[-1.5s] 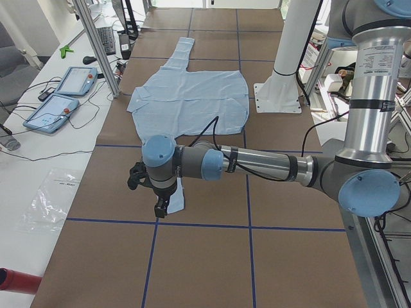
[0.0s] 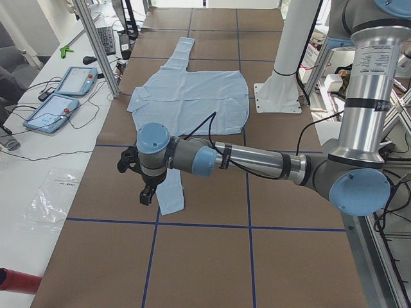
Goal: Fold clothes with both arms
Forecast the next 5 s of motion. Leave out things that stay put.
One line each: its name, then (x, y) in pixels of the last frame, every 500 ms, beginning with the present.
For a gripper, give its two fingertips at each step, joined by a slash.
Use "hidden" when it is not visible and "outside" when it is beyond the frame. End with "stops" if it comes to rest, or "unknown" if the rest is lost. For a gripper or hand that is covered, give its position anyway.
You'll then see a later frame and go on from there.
robot's left gripper: (147, 201)/(159, 180) (142, 204)/(154, 183) (142, 205)/(153, 184) (141, 205)/(152, 184) (141, 204)/(152, 184) (140, 205)/(152, 184) (140, 205)/(151, 184) (140, 205)/(151, 184) (140, 205)/(151, 185) (141, 208)/(152, 187) (141, 210)/(152, 189)
robot's right gripper: (204, 7)/(204, 4) (195, 20)/(194, 16) (188, 33)/(187, 29) (189, 38)/(189, 33) (190, 39)/(190, 35) (191, 41)/(191, 38) (192, 41)/(192, 39) (190, 38)/(190, 37) (186, 34)/(186, 34) (175, 40)/(175, 40) (166, 50)/(166, 50)

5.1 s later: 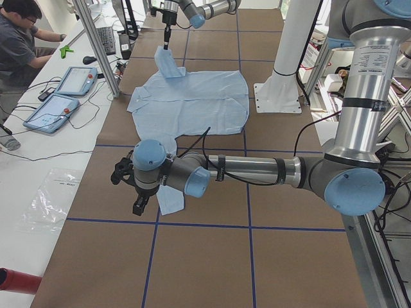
robot's left gripper: (141, 210)/(152, 189) (142, 213)/(152, 191) (141, 213)/(152, 191) (141, 214)/(152, 193) (141, 217)/(148, 194) (152, 215)/(155, 194) (171, 209)/(170, 190) (178, 211)/(175, 194) (178, 214)/(176, 199) (177, 215)/(176, 202) (177, 214)/(176, 204)
robot's right gripper: (165, 51)/(165, 51) (166, 72)/(166, 72) (169, 99)/(169, 99) (175, 113)/(174, 109) (176, 110)/(176, 101) (176, 88)/(176, 78) (181, 58)/(178, 49) (186, 50)/(183, 42) stops

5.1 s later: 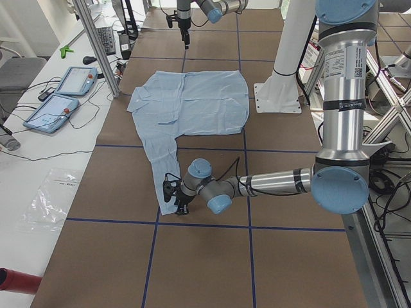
light blue long-sleeved shirt: (184, 116) (184, 116) (184, 115) (184, 112) (185, 109) (186, 106) stops
robot's left gripper: (177, 213)/(176, 204) (177, 211)/(177, 206) (176, 202)/(176, 201) (166, 171)/(166, 171) (150, 118)/(150, 117) (148, 80)/(148, 80) (153, 70)/(153, 70) (161, 67)/(161, 67) (165, 70)/(164, 70) (169, 73)/(169, 73) (178, 77)/(175, 67)
robot's right gripper: (187, 49)/(184, 42) (188, 49)/(185, 41) (189, 48)/(186, 40) (193, 44)/(191, 36) (197, 40)/(194, 32) (201, 40)/(198, 34) stops

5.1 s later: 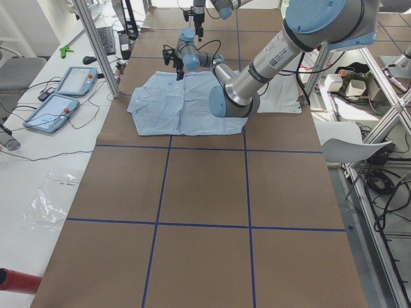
robot's left gripper: (178, 80)/(175, 68) (184, 94)/(183, 82) (193, 107)/(193, 95) (194, 109)/(194, 96) (194, 109)/(195, 96) (194, 109)/(195, 96) (194, 109)/(195, 96) (193, 108)/(194, 96) (198, 116)/(198, 103) (222, 128)/(218, 115) (240, 130)/(234, 119)
robot's right gripper: (200, 42)/(197, 35) (204, 52)/(203, 47) (225, 68)/(224, 62) (239, 75)/(238, 68) (238, 75)/(237, 68) (237, 75)/(237, 69) (238, 75)/(238, 71) (237, 72)/(237, 72) stops

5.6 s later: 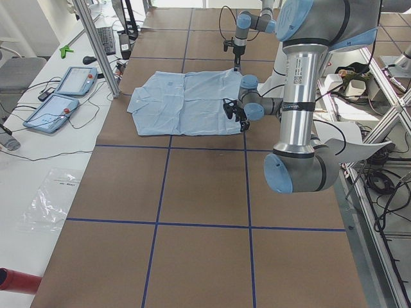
robot's left gripper: (241, 131)/(237, 122) (241, 134)/(237, 126) (241, 133)/(238, 127) (241, 133)/(238, 127) (240, 133)/(237, 127) (239, 132)/(237, 128) (237, 128)/(237, 128) (238, 118)/(238, 118) (236, 118)/(236, 118) (234, 118)/(234, 118) (229, 115)/(228, 114)
robot's right gripper: (236, 71)/(236, 71) (236, 71)/(236, 71) (235, 71)/(235, 71) (234, 70)/(234, 70) (234, 70)/(234, 70) (234, 70)/(234, 70) (233, 70)/(233, 69) (231, 64)/(231, 64) (228, 59)/(228, 59) (224, 56)/(224, 56) (221, 53)/(221, 52)

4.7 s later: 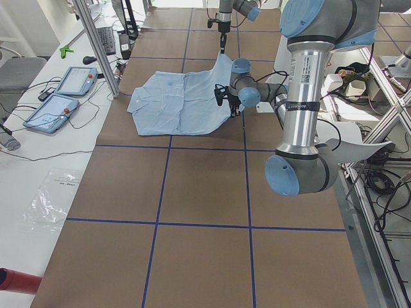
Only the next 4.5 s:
light blue long-sleeved shirt: (182, 101) (179, 101) (175, 101) (171, 102) (167, 102) (164, 103) stops
robot's left gripper: (232, 117)/(232, 117) (224, 110)/(224, 110) (212, 103)/(212, 103) (195, 101)/(195, 101) (172, 105)/(172, 105) (157, 113)/(157, 113) (151, 122)/(151, 122) (151, 123)/(150, 122) (150, 127)/(147, 114) (150, 127)/(146, 112)
robot's right gripper: (223, 54)/(223, 54) (219, 52)/(219, 52) (206, 50)/(206, 50) (189, 50)/(189, 50) (173, 52)/(173, 52) (160, 57)/(160, 57) (158, 62)/(159, 62) (162, 67)/(162, 67) (165, 68)/(168, 65) (179, 69)/(182, 64)

